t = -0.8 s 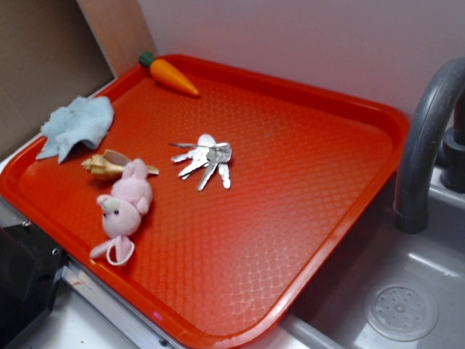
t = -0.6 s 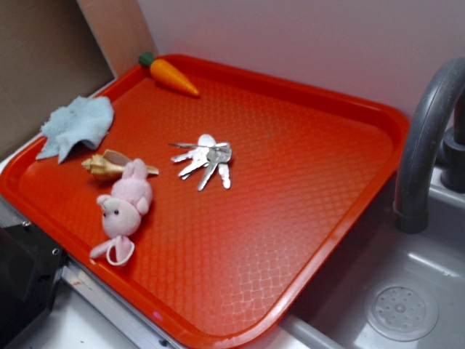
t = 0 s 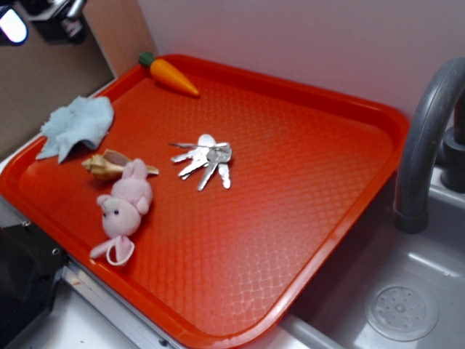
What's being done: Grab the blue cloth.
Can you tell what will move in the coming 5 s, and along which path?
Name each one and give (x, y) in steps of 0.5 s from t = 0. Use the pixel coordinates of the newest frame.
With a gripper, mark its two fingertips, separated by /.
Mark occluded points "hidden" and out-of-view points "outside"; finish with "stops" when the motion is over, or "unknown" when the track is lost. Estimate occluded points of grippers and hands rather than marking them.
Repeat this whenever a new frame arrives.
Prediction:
black robot gripper: (20, 42)/(52, 41) (42, 92)/(84, 86) (51, 110)/(88, 106) (64, 116)/(86, 115) (77, 119)/(85, 119) (83, 127)/(90, 128) (88, 124)/(98, 127) (92, 126)/(114, 134) (88, 129)/(115, 138) (87, 128)/(114, 129) (89, 127)/(116, 122)

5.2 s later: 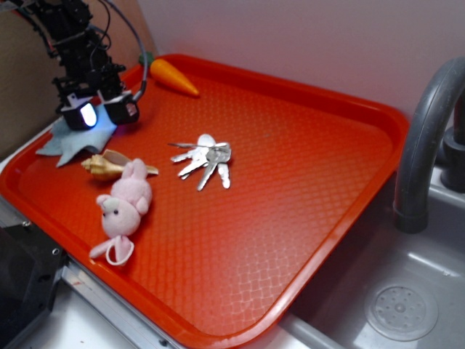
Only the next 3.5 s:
light blue cloth: (78, 133) (78, 135) (81, 132) (85, 129) (89, 126) (92, 123) stops
black robot gripper: (90, 127)/(116, 124) (92, 126)/(106, 124) (94, 124)/(116, 120) (99, 121)/(120, 117) (104, 118)/(124, 115) (108, 115)/(126, 112) (110, 112)/(120, 111) (110, 111)/(117, 110)

